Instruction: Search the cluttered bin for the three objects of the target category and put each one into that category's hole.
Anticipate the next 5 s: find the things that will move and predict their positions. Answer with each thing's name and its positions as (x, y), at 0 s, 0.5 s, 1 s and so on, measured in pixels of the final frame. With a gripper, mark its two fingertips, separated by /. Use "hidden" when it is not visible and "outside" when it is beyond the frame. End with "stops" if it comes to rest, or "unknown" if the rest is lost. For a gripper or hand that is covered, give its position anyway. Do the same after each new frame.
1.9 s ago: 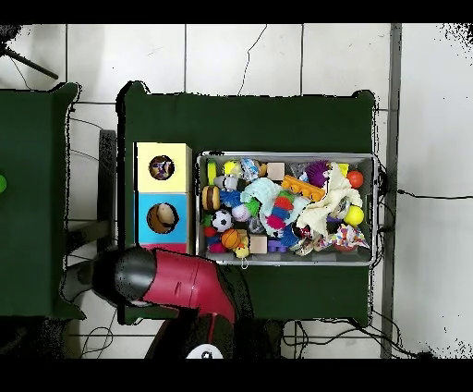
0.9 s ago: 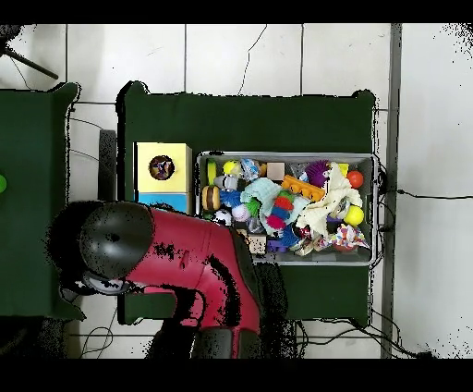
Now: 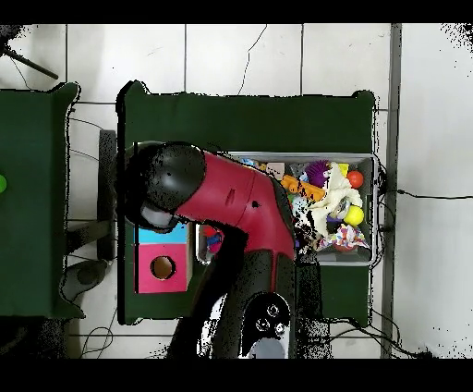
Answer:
polka-dot wrapper: hidden (169, 192) (169, 179) (169, 172) (163, 169) (143, 177) (141, 203) (152, 225) (157, 232) (154, 216) (145, 197)
gripper: (170, 201)/(170, 201) (179, 174)/(179, 174) (185, 148)/(185, 148) (179, 137)/(179, 137) (163, 135)/(163, 135) (127, 163)/(127, 163) (133, 189)/(133, 189) (156, 198)/(156, 198) (168, 200)/(168, 200) (153, 185)/(153, 185) (134, 168)/(134, 168)

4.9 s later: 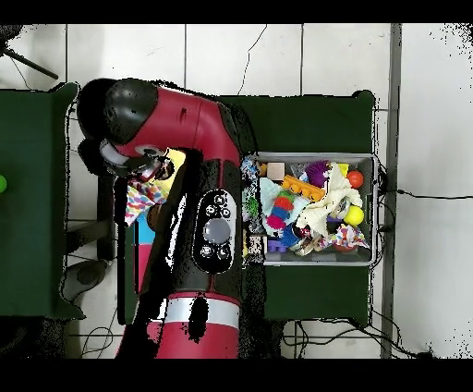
polka-dot wrapper: (146, 200) (140, 188) (139, 187) (142, 188) (147, 188) (148, 189) (148, 189) (146, 189) (139, 189) (135, 187) (136, 178)
gripper: (138, 173)/(138, 173) (133, 167)/(133, 167) (146, 174)/(146, 174) (161, 187)/(161, 187) (179, 193)/(179, 193) (184, 194)/(184, 194) (183, 193)/(183, 193) (182, 193)/(182, 193) (171, 180)/(171, 180) (150, 163)/(150, 163) (152, 153)/(152, 153)

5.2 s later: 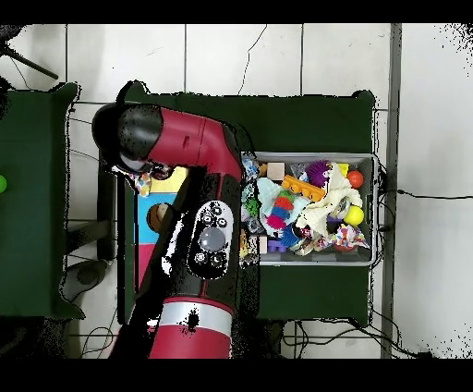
polka-dot wrapper: (136, 173) (132, 173) (134, 167) (133, 167) (134, 165) stops
gripper: (159, 153)/(159, 153) (170, 172)/(170, 172) (172, 187)/(172, 187) (172, 181)/(172, 181) (172, 175)/(172, 175) stops

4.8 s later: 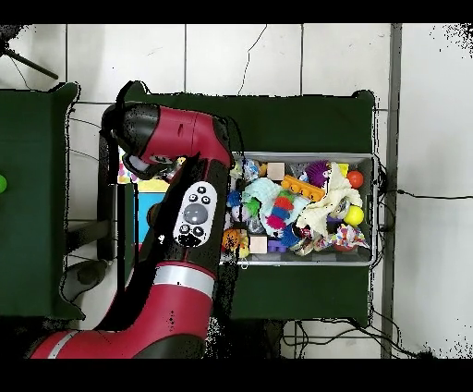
polka-dot wrapper: (133, 163) (133, 163) (138, 169) (140, 173) stops
gripper: (171, 174)/(171, 174) (171, 174)/(171, 174) (169, 166)/(169, 166) (168, 165)/(168, 165) (168, 164)/(168, 164) (169, 163)/(169, 163) stops

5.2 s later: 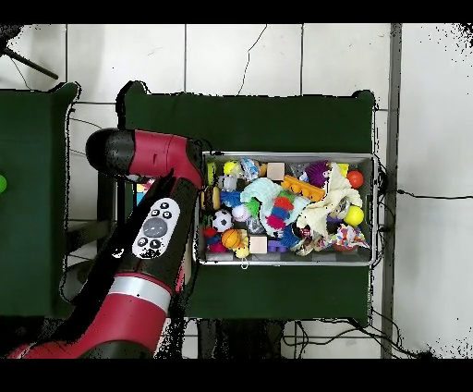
gripper: (171, 162)/(172, 163) (172, 164)/(175, 166) (170, 160)/(175, 164) (163, 157)/(171, 163) (161, 148)/(174, 159) (170, 155)/(183, 167) (171, 164)/(183, 176) (174, 177)/(174, 177) (171, 176)/(171, 176) (170, 175)/(170, 175) (171, 182)/(171, 182)

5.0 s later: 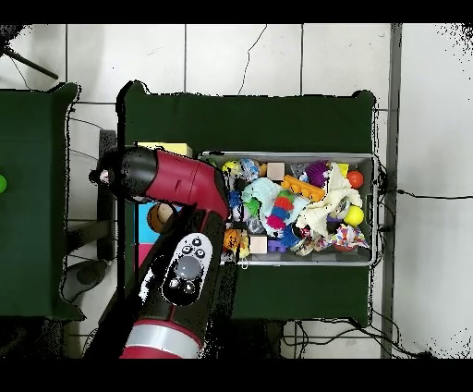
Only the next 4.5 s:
polka-dot wrapper: (137, 180) (133, 166) (129, 149) hidden (135, 150) stops
gripper: (171, 182)/(171, 182) (163, 172)/(163, 172) (154, 161)/(154, 161) (155, 159)/(155, 159) (171, 172)/(171, 172) stops

